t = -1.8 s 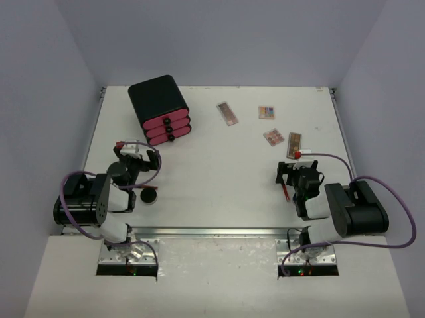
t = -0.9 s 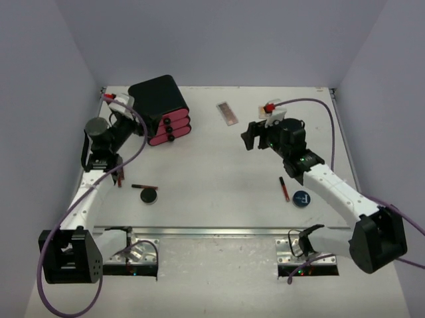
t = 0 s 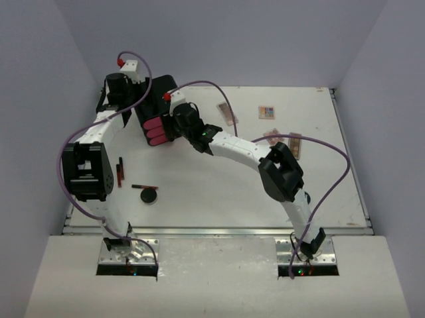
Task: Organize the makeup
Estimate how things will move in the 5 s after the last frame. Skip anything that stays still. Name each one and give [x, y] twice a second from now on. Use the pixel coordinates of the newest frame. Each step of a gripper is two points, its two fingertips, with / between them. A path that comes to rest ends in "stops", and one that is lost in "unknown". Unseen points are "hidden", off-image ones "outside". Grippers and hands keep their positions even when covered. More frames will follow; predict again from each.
pink top drawer with black knob: [166, 119] [166, 119] [167, 122] [169, 129] stops
red lip gloss with black cap: hidden hidden hidden hidden [284, 189] [284, 189] [284, 189] [284, 189] [282, 188] [276, 185] [241, 142]
robot's left gripper: [133, 92]/[154, 95] [133, 90]/[153, 93] [133, 90]/[153, 93] [132, 90]/[152, 93] [132, 91]/[153, 93] [133, 91]/[154, 94] [134, 90]/[154, 93] [133, 85]/[154, 89] [132, 84]/[153, 90] [127, 88]/[150, 94] [116, 96]/[139, 101]
robot's right gripper: [163, 125]/[175, 120] [161, 123]/[169, 119] [164, 124]/[169, 122] [175, 145]/[180, 142] [176, 154]/[191, 145] [208, 141]/[226, 133] [258, 143]/[277, 143] [266, 176]/[284, 177] [273, 187]/[287, 188] [277, 185]/[277, 185] [243, 141]/[243, 141]

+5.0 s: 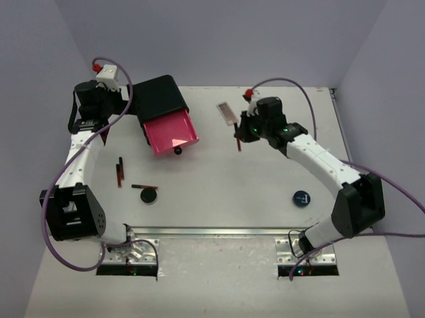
red lip gloss with black cap: [238, 137] hidden hidden [170, 141] hidden hidden hidden hidden hidden hidden hidden
red lip gloss with black cap: [119, 176] [119, 176] [119, 176] [119, 176] [119, 176] [119, 176] [119, 176] [119, 176] [117, 176] [115, 176] [120, 131]
robot's left gripper: [116, 96]/[139, 101] [114, 100]/[137, 104] [111, 103]/[134, 107] [102, 120]/[126, 124] [114, 163]/[125, 164] [111, 173]/[118, 173] [110, 171]/[115, 172] [114, 174]/[119, 174] [115, 176]/[120, 176] [114, 176]/[115, 176] [114, 159]/[115, 159]
robot's right gripper: [236, 135]/[237, 135] [176, 103]/[176, 103] [166, 123]/[167, 121] [166, 130]/[169, 112] [212, 114]/[225, 101] [224, 124]/[238, 117] [236, 126]/[250, 120] [240, 133]/[254, 127] [242, 135]/[257, 129] stops

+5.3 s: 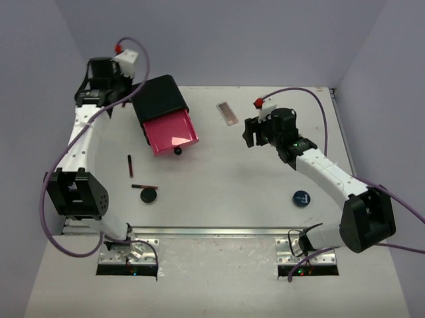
red lip gloss with black cap: [126, 95] [171, 106] [176, 129] [179, 142] stops
dark red lip gloss with black cap: [130, 166] [133, 166] [134, 165] [134, 165] [132, 166] [132, 166] hidden hidden hidden [176, 134] [178, 139]
robot's left gripper: [129, 92]/[130, 93] [175, 102]/[176, 102] [166, 115]/[175, 126] [113, 88]/[136, 93] [118, 150]/[136, 151] [125, 165]/[139, 165] [128, 164]/[129, 164] [113, 120]/[114, 120] [170, 109]/[171, 110] [164, 107]/[177, 122] [112, 120]/[127, 133]
robot's right gripper: [244, 135]/[258, 129] [246, 139]/[260, 134] [248, 140]/[262, 135] [247, 141]/[261, 136] [246, 143]/[261, 138] [248, 145]/[263, 140] [249, 144]/[264, 139] [250, 144]/[265, 139] [249, 144]/[263, 139] [249, 145]/[263, 140] [248, 149]/[262, 144]

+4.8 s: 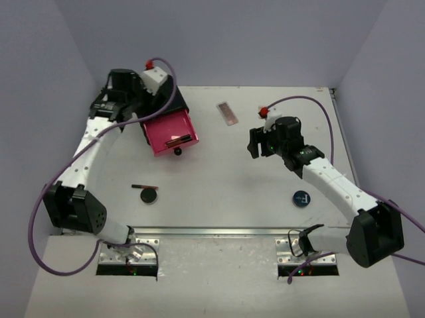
red lip gloss with black cap: [145, 187] [145, 187] [145, 187] [145, 183] [148, 179] [153, 174] [170, 165] [170, 118] [168, 133] [167, 140] [167, 140]
robot's left gripper: [139, 95]/[154, 109] [124, 163]/[132, 176] [137, 178]/[139, 191] [140, 182]/[141, 189] [141, 185]/[141, 186] [145, 180]/[145, 181] [169, 174]/[169, 175] [165, 119]/[166, 120] [155, 123]/[160, 132] [151, 83]/[167, 98] [136, 76]/[154, 83]
robot's right gripper: [248, 147]/[263, 142] [247, 150]/[261, 144] [247, 152]/[262, 146] [248, 151]/[263, 145] [249, 151]/[264, 145] [249, 151]/[264, 145] [248, 150]/[263, 144] [246, 151]/[260, 145] [238, 151]/[254, 146] [215, 160]/[227, 154] [184, 166]/[196, 160]

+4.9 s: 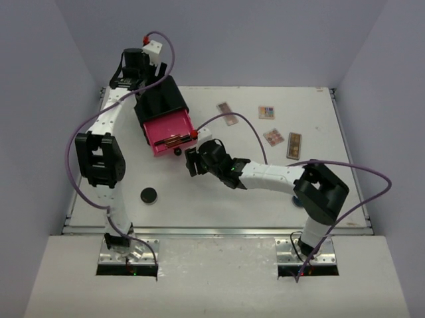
pink top drawer with black knob: [171, 132] [171, 132] [170, 131] [168, 127] [165, 120] stops
pink middle drawer with black knob: hidden hidden hidden [167, 128] [167, 127] [166, 126] [166, 126] [166, 126] [166, 128] [169, 133] [173, 138]
red lip gloss with black cap: [179, 142] [179, 142] [179, 140] [175, 130] hidden hidden hidden hidden hidden hidden hidden
dark red lip gloss with black cap: [178, 139] [178, 139] [178, 138] [174, 128] hidden hidden hidden hidden hidden hidden hidden
red lip gloss with black cap: [167, 140] [167, 140] [167, 138] [164, 128] hidden hidden hidden hidden hidden hidden hidden
robot's left gripper: [139, 71]/[157, 80] [130, 78]/[147, 84] [130, 77]/[147, 84] [133, 77]/[147, 83] stops
robot's right gripper: [187, 165]/[200, 159] [172, 158]/[183, 153] [175, 152]/[181, 150] [171, 138]/[177, 136] [164, 125]/[169, 123] [161, 121]/[167, 119] [161, 130]/[169, 127] [162, 128]/[170, 125] [165, 128]/[170, 127] [176, 146]/[180, 145] [182, 156]/[186, 154]

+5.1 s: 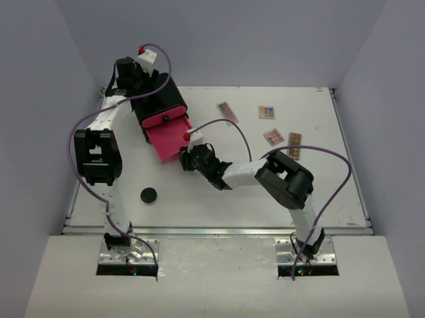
round black powder jar: [149, 195] [149, 195] [149, 195] [149, 195] [149, 195] [152, 195] [155, 192] [157, 175] [167, 137] [179, 128] [183, 131]
robot's left gripper: [135, 75]/[150, 84] [138, 76]/[154, 86] [136, 71]/[157, 86] [136, 149]/[146, 170] [145, 186]/[147, 208] [146, 187]/[149, 208] [149, 194]/[151, 207] [154, 188]/[158, 200] [162, 120]/[170, 131] [171, 124]/[179, 134] [173, 129]/[180, 139]
robot's right gripper: [180, 158]/[188, 154] [186, 166]/[205, 156] [221, 170]/[241, 161] [228, 171]/[247, 162] [227, 171]/[247, 163] [227, 172]/[246, 165] [227, 173]/[246, 165] [228, 174]/[247, 167] [229, 171]/[249, 164] [232, 166]/[252, 160] [232, 166]/[253, 160]

